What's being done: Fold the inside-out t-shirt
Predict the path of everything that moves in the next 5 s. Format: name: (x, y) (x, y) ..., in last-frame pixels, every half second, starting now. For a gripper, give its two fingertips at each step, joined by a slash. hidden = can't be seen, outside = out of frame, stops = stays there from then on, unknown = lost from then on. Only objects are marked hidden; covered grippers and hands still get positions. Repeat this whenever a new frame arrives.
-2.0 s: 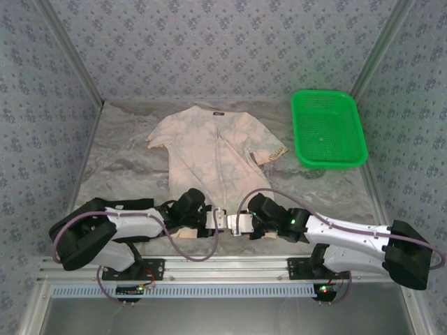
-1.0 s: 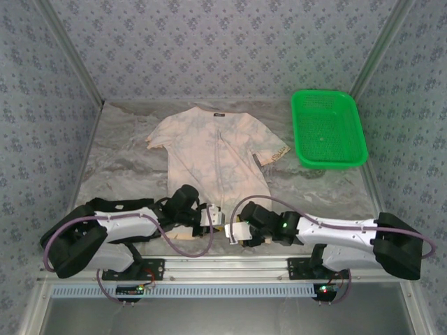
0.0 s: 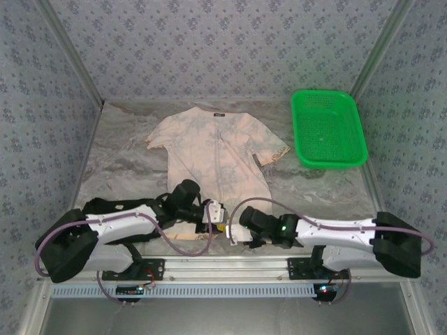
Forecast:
robot's left gripper: (229, 219)/(228, 228) (218, 208)/(218, 218) (214, 205)/(215, 214) (205, 194)/(209, 202) (204, 195)/(208, 203) (205, 195)/(209, 203) (205, 195)/(209, 203) (220, 210)/(221, 220) (226, 224)/(225, 234) (225, 233)/(224, 238) (230, 217)/(229, 225)
robot's right gripper: (243, 235)/(242, 224) (246, 244)/(243, 230) (240, 238)/(240, 223) (238, 235)/(239, 220) (240, 241)/(240, 225) (239, 241)/(239, 223) (240, 235)/(240, 228) (243, 225)/(243, 223) (248, 226)/(248, 226) (256, 215)/(256, 212) (260, 192)/(276, 180)

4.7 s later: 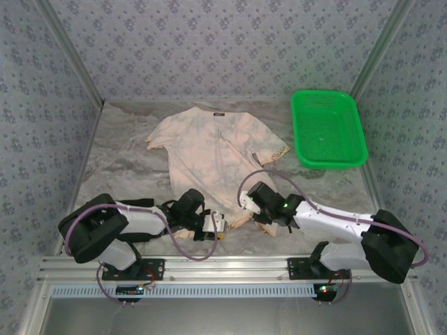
robot's left gripper: (224, 231)/(224, 235) (234, 211)/(233, 219) (233, 206)/(233, 214) (231, 207)/(231, 214) (233, 203)/(233, 210) (247, 206)/(247, 217) (236, 216)/(236, 226) (232, 212)/(233, 221) (228, 189)/(229, 189) (220, 176)/(220, 177) (220, 168)/(220, 168)
robot's right gripper: (258, 211)/(262, 201) (267, 189)/(280, 191) (255, 224)/(268, 222) (248, 218)/(261, 214) (261, 212)/(261, 212) (259, 204)/(260, 204) (258, 203)/(258, 203) (254, 202)/(255, 202) (256, 195)/(264, 193) (221, 209)/(232, 199) (218, 204)/(231, 196)

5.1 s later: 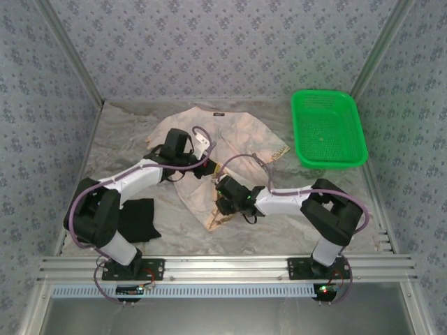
peach printed t-shirt: (218, 158) (225, 166) (227, 167) (229, 168) (229, 168) (227, 168) (227, 168) (226, 168) (226, 169) (224, 178) (222, 184)
robot's left gripper: (218, 166)/(218, 166) (197, 148)/(197, 148) (167, 157)/(174, 156) (200, 169)/(209, 174) (209, 171)/(213, 183) (222, 156)/(224, 170) (226, 157)/(228, 168) (214, 151)/(217, 155) (203, 142)/(214, 147) (219, 173)/(223, 174) (184, 156)/(185, 156)
robot's right gripper: (221, 204)/(231, 199) (247, 209)/(247, 209) (270, 202)/(273, 201) (238, 192)/(250, 185) (236, 187)/(238, 185) (247, 168)/(247, 168) (262, 156)/(264, 156) (233, 174)/(243, 170) (238, 196)/(239, 196) (239, 181)/(239, 181) (230, 220)/(233, 213)

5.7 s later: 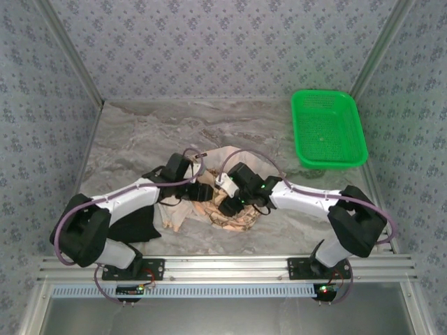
peach printed t-shirt: (219, 190) (219, 189) (222, 188) (222, 188) (218, 177) (221, 176) (223, 178) (225, 176) (224, 177) (221, 181) (222, 181)
robot's left gripper: (202, 193)/(212, 194) (211, 195)/(211, 195) (206, 174)/(207, 174) (204, 180)/(204, 180) (192, 163)/(192, 163) (167, 179)/(172, 174) (196, 165)/(206, 164) (206, 173)/(207, 173) (193, 146)/(194, 146) (185, 172)/(192, 168) (191, 179)/(200, 178)
robot's right gripper: (221, 207)/(229, 197) (230, 196)/(230, 196) (259, 173)/(260, 173) (231, 190)/(242, 183) (246, 171)/(246, 171) (271, 181)/(273, 180) (240, 168)/(250, 161) (236, 172)/(236, 171) (266, 145)/(267, 145) (256, 167)/(264, 164) (213, 190)/(220, 185)

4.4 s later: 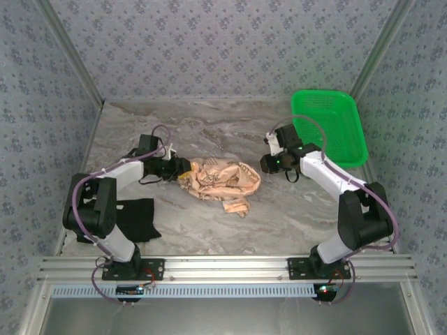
peach printed t-shirt: (221, 181) (221, 181) (225, 178) (225, 171) (226, 174) (230, 182) (231, 182) (227, 181) (218, 180) stops
robot's left gripper: (190, 173)/(194, 170) (186, 170)/(194, 168) (192, 182)/(204, 180) (202, 166)/(202, 166) (184, 154)/(184, 154) (190, 169)/(195, 168) (205, 179)/(215, 180) (202, 164)/(202, 164) (187, 179)/(193, 176) (201, 186)/(209, 187) (200, 188)/(208, 191)
robot's right gripper: (263, 166)/(269, 165) (219, 182)/(225, 177) (218, 170)/(229, 165) (230, 163)/(230, 163) (247, 157)/(247, 157) (251, 180)/(258, 179) (230, 183)/(240, 179) (236, 172)/(236, 172) (262, 187)/(269, 185) (227, 186)/(234, 179) (233, 177)/(233, 177)

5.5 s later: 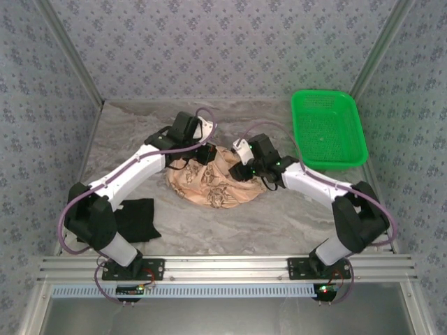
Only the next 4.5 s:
peach printed t-shirt: (216, 177) (215, 177) (217, 170) (228, 145) (215, 145) (202, 145) (206, 131) (220, 128) (228, 146) (231, 154)
robot's left gripper: (215, 154)/(215, 154) (214, 160)/(214, 160) (207, 141)/(207, 141) (199, 97)/(199, 97) (209, 73)/(209, 73) (199, 76)/(200, 77) (200, 41)/(200, 41) (233, 66)/(233, 67) (237, 99)/(237, 99) (236, 114)/(236, 114)
robot's right gripper: (231, 170)/(239, 164) (239, 169)/(248, 165) (262, 146)/(270, 148) (267, 109)/(271, 110) (272, 85)/(283, 87) (283, 100)/(287, 101) (253, 54)/(265, 57) (218, 131)/(231, 129) (242, 138)/(258, 133) (234, 143)/(247, 128)

